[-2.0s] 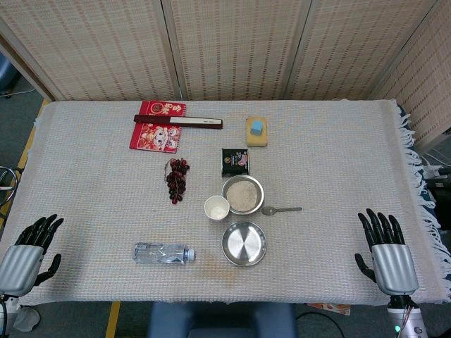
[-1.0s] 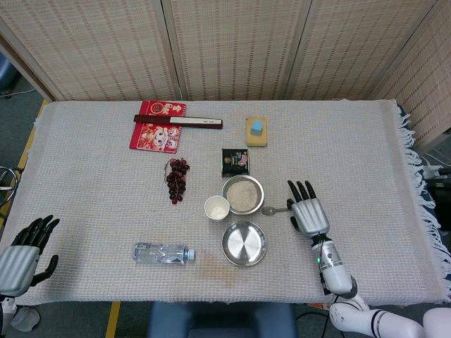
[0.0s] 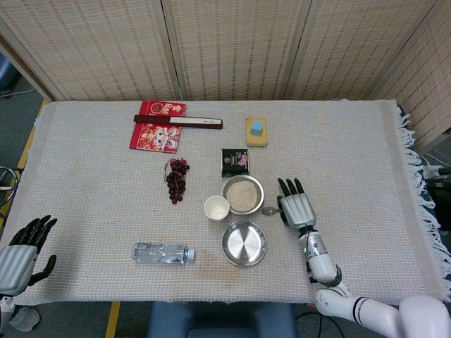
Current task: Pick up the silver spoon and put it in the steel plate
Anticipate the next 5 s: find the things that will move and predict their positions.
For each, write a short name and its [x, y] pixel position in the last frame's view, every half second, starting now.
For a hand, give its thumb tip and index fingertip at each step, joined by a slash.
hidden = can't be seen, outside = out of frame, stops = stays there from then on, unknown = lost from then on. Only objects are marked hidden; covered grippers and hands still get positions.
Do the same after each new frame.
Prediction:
silver spoon: [281, 210] [281, 211] [280, 210] [280, 209] [284, 206] [288, 194] [266, 187] [257, 189] stops
right robot hand: [282, 213]/[279, 197] [282, 213]/[279, 198] [280, 212]/[278, 197] [281, 211]/[278, 197] [286, 209]/[284, 194] [289, 197]/[286, 182] [263, 190]/[260, 177] [253, 192]/[250, 179] [255, 192]/[252, 178] [261, 190]/[257, 173] [261, 191]/[257, 174]

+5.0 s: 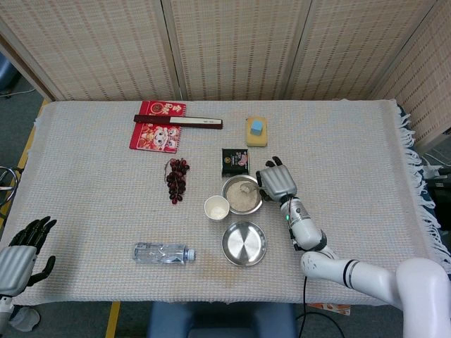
silver spoon: [260, 188] [248, 190] [234, 198] [230, 200] [227, 200] [229, 201] [233, 209] [251, 234] [246, 242] [248, 245] [249, 245]
right robot hand: [261, 191]/[257, 174] [249, 194]/[246, 176] [235, 200]/[230, 185] [227, 203]/[221, 191] [220, 205]/[214, 196] [220, 208]/[213, 202] [232, 215]/[227, 204] [256, 239]/[249, 225] [244, 246]/[237, 235] [242, 248]/[234, 233] [272, 240]/[259, 214]

